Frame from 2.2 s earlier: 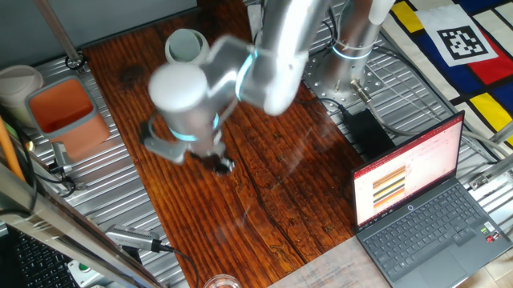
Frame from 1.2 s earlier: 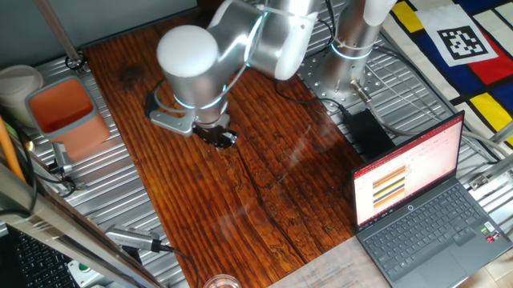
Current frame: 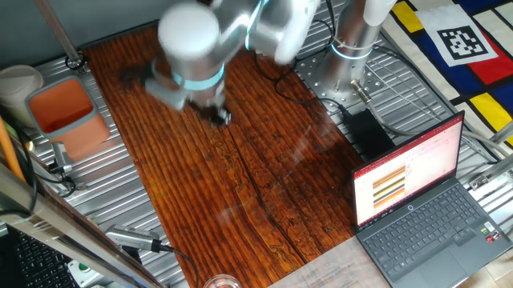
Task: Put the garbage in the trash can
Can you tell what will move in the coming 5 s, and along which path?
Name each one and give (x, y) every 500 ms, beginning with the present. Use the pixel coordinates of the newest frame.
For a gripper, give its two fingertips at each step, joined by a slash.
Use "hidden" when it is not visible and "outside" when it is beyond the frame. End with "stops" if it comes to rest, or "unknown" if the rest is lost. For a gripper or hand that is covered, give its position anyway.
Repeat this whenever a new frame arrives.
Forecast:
crumpled white paper: hidden (213, 97) (214, 97) (214, 97) (209, 87) (202, 70) (196, 52) stops
gripper: (214, 122)/(212, 121) (215, 100)/(213, 99) (216, 99)/(213, 98) (215, 99)/(213, 98) (209, 87)/(206, 86) (201, 68)/(198, 67) (198, 56)/(195, 56) (197, 53)/(194, 53) (197, 54)/(194, 54) (197, 54)/(195, 53) (192, 54)/(189, 54)

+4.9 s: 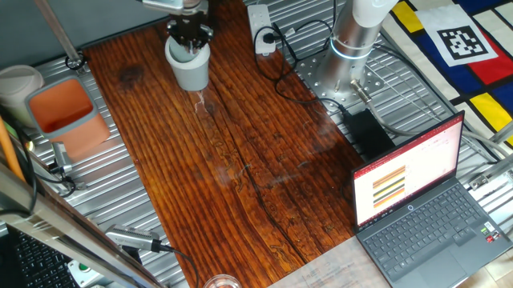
crumpled white paper: (193, 49) (189, 54) (188, 55) (186, 57) (185, 56) (187, 57) (188, 58) (188, 58) (186, 55) stops
gripper: (193, 53)/(191, 53) (189, 58)/(187, 57) (188, 60)/(186, 60) (189, 61)/(184, 61) (193, 60)/(180, 58) (191, 59)/(182, 58) (187, 61)/(187, 61) (186, 63)/(186, 63) (186, 61)/(186, 61) (185, 48)/(185, 48) (186, 54)/(186, 54)

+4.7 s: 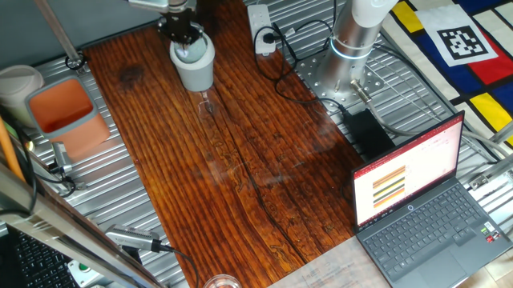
crumpled white paper: (184, 49) (186, 56) (188, 58) hidden hidden hidden hidden hidden hidden hidden hidden
gripper: (185, 49)/(185, 49) (187, 58)/(187, 58) (188, 61)/(188, 61) (189, 61)/(186, 61) (193, 52)/(179, 51) (189, 45)/(180, 44) (185, 40)/(185, 40) stops

